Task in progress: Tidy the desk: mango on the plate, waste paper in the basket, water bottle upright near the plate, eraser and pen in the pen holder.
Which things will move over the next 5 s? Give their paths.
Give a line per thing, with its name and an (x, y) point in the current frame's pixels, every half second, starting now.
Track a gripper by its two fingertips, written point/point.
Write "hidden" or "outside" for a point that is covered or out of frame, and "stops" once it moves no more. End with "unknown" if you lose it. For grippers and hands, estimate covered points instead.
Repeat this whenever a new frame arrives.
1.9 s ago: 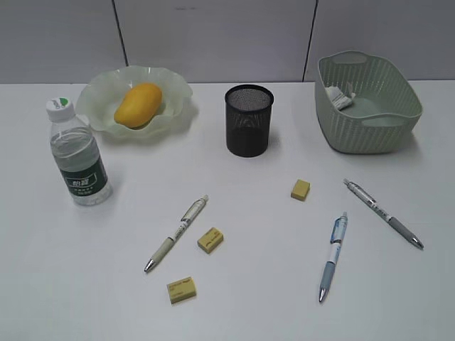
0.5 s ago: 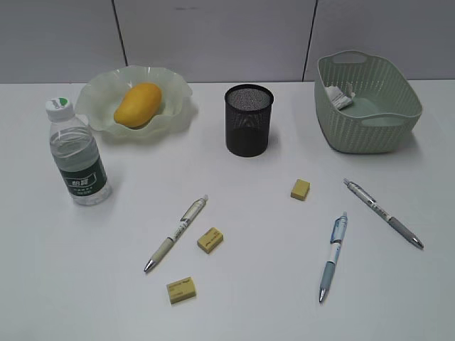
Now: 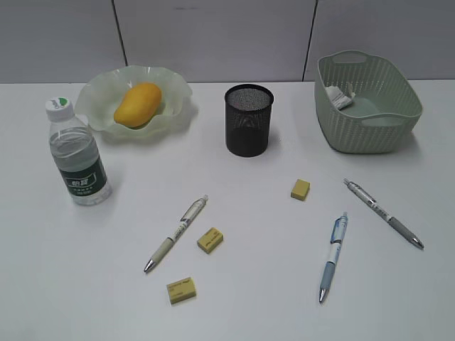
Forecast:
robot's right gripper: outside outside outside outside outside (390, 185)/(421, 178) (377, 209)/(404, 199) (370, 206)/(393, 196) (371, 217)/(393, 207) (375, 215)/(386, 210) (371, 213)/(377, 211)

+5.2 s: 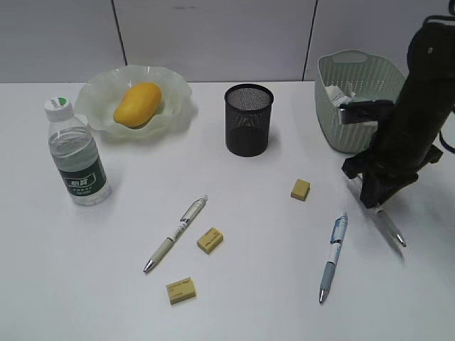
grey and white pen: (378, 208) (347, 134) (299, 45) (280, 30) (264, 33) (250, 38) (248, 48) (247, 60) (246, 80) (244, 99) (253, 106)
robot's right gripper: (368, 202)/(375, 201) (342, 130)/(348, 128) (295, 41)/(302, 39) (275, 28)/(282, 26) (255, 27)/(261, 26) (248, 42)/(254, 41) (246, 57)/(252, 55) (244, 63)/(250, 61) (242, 69)/(248, 68) (242, 81)/(254, 78) (247, 76)/(271, 71)

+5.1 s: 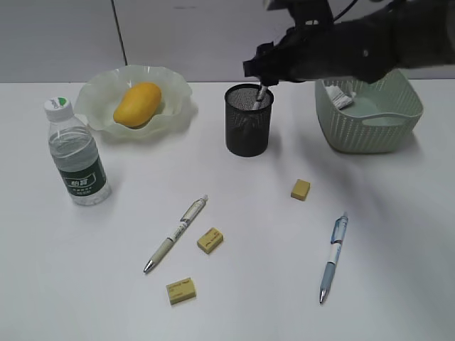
robot's right gripper: (255, 68)/(281, 63) (315, 63)/(341, 58) (413, 86)/(442, 86) outside outside outside stops

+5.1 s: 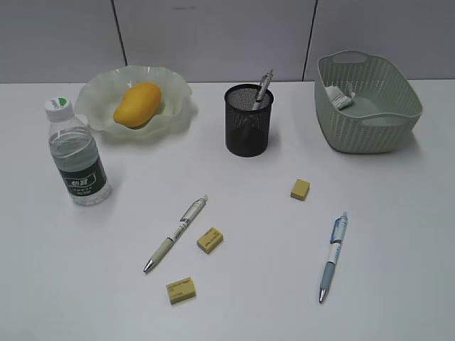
beige and white pen: (176, 234) (176, 234) (176, 234) (176, 234) (176, 234) (176, 234) (176, 234) (163, 227) (153, 232) (167, 209) (204, 130)
robot's left gripper: outside outside outside (44, 208)/(77, 229) (154, 180)/(180, 195) (184, 192)/(205, 205) (184, 203)/(201, 215) (186, 205)/(193, 210) (182, 204)/(189, 208) (189, 184)/(197, 188) (216, 100)/(225, 102)

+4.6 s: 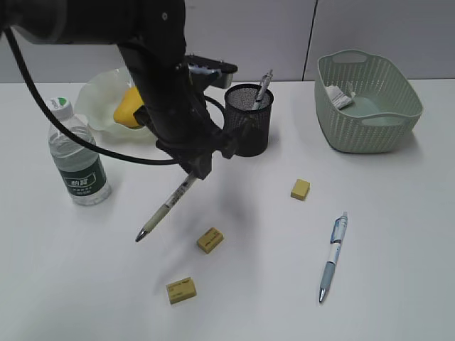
beige and white pen: (173, 199) (217, 103) (252, 15) (259, 31) (256, 67) (250, 91) (246, 107) stops
robot's left gripper: (196, 166)/(204, 169) (227, 65)/(236, 67) outside outside (252, 39)/(260, 40) (247, 62)/(256, 63) (232, 61)/(264, 66) (205, 33)/(241, 37) outside outside/(17, 0) outside

